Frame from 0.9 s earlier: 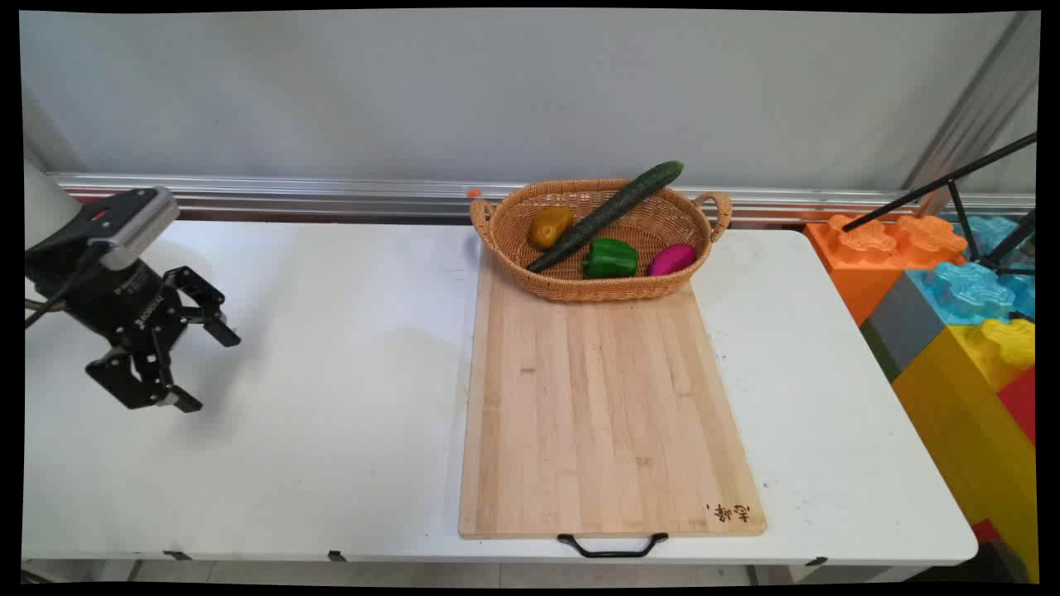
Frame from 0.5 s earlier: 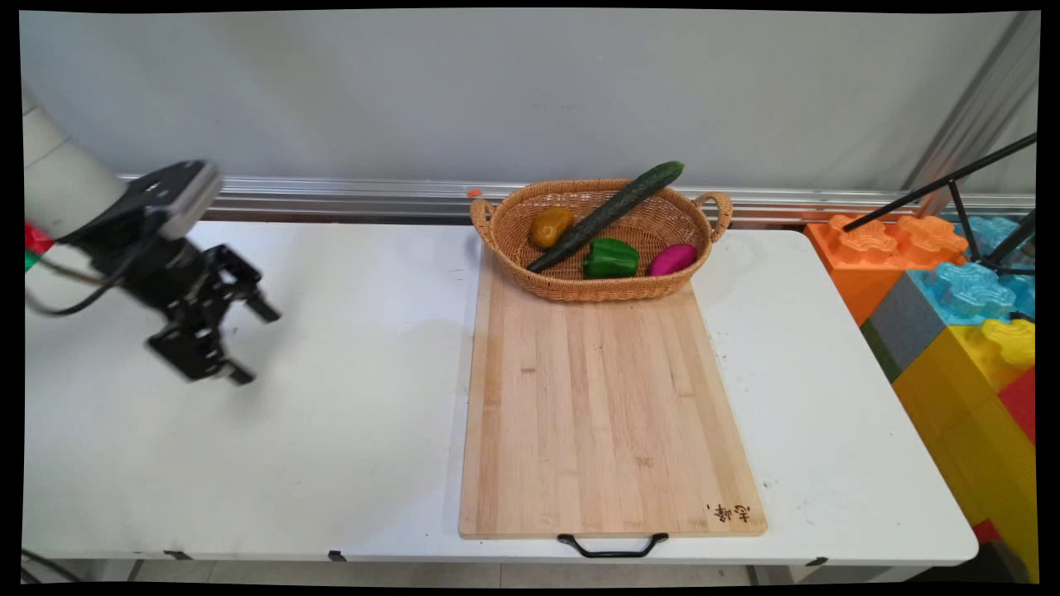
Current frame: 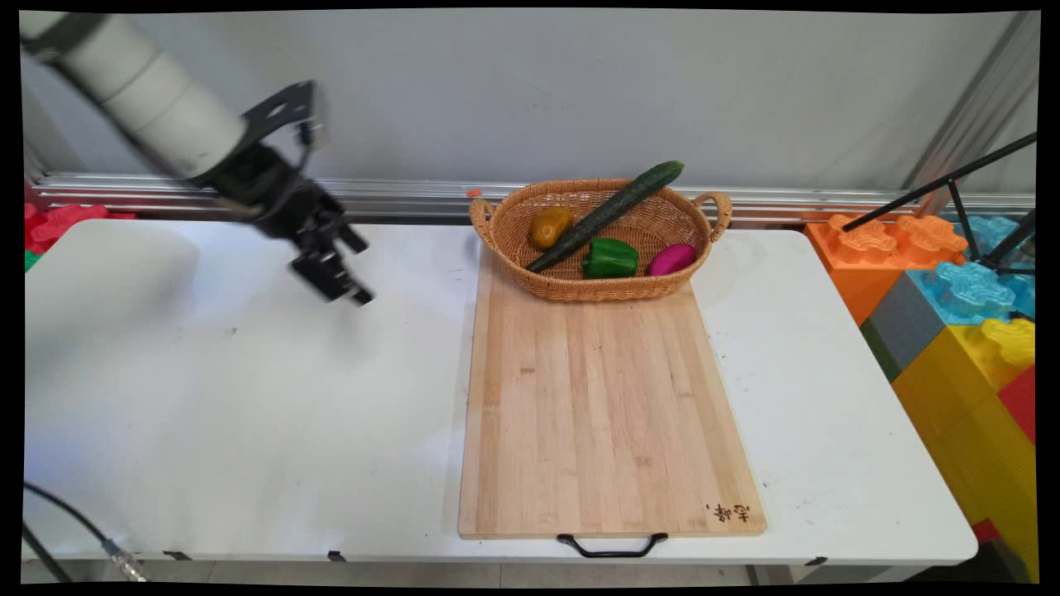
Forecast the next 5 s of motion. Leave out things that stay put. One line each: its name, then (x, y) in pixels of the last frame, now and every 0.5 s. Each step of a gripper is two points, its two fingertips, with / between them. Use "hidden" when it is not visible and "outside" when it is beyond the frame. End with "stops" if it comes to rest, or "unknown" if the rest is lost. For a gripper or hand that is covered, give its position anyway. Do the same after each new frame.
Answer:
yellow-brown potato: (552, 227) (552, 227) (552, 227) (552, 227) (552, 227) (550, 227) (548, 227) (577, 220) (610, 211) (633, 244) (633, 315)
robot gripper: (369, 300)/(364, 248) (473, 231)/(458, 214) (540, 204)/(527, 190) (563, 221)/(547, 204) (570, 228)/(548, 205) (567, 229)/(550, 210) (565, 230)/(551, 215) (592, 225)/(580, 209) (624, 219)/(613, 202) (644, 256)/(634, 236) (642, 329)/(634, 306)

